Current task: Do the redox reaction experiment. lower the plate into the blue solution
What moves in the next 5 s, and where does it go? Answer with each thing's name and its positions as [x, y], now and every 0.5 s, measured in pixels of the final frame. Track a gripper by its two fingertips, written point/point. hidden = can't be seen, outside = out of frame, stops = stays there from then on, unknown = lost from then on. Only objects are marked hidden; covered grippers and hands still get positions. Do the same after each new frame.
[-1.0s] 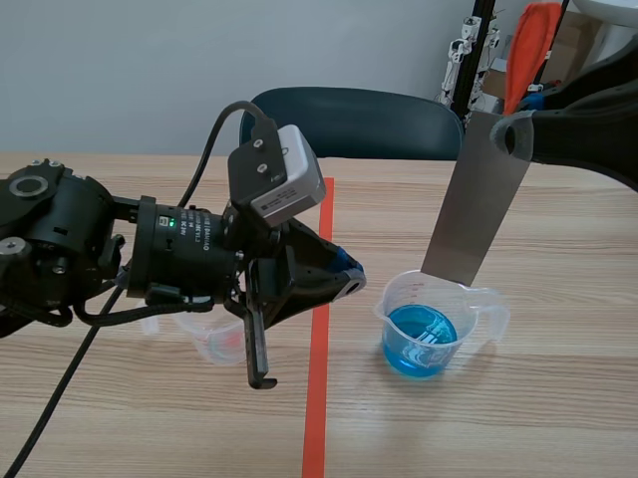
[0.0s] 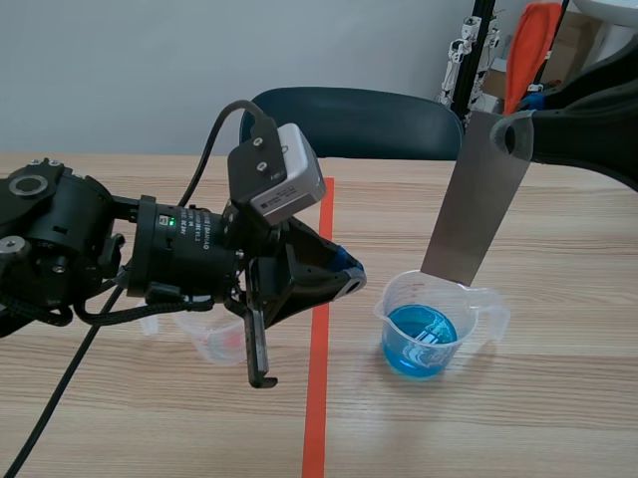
metal plate with red loop: [480, 188] [480, 188] [478, 186] [478, 182] [475, 183] [470, 199] [465, 215] [456, 235] [441, 263] [429, 287] [424, 293]
robot's left gripper: [358, 281]/[358, 281] [358, 280]/[358, 280] [357, 280]/[357, 280] [357, 282]/[357, 282] [357, 281]/[357, 281] [350, 269]/[354, 278] [200, 315]/[226, 376] [63, 399]/outside outside outside [117, 425]/outside
robot's right gripper: [508, 125]/[508, 124] [508, 125]/[508, 124] [508, 123]/[508, 121] [508, 117]/[508, 115] [508, 113]/[508, 112] [508, 114]/[508, 113] [504, 156]/[505, 154] [472, 188]/[472, 186] [443, 240]/[443, 239] [435, 254]/[436, 253] [433, 263]/[434, 261]

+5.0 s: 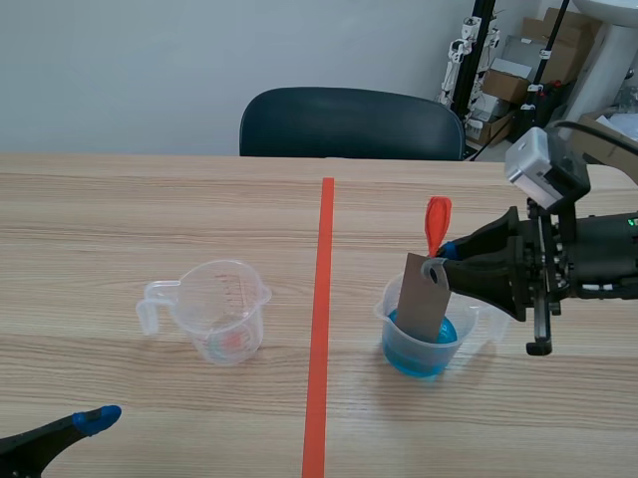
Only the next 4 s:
robot's left gripper: [117, 425]/outside [129, 400]/outside stops

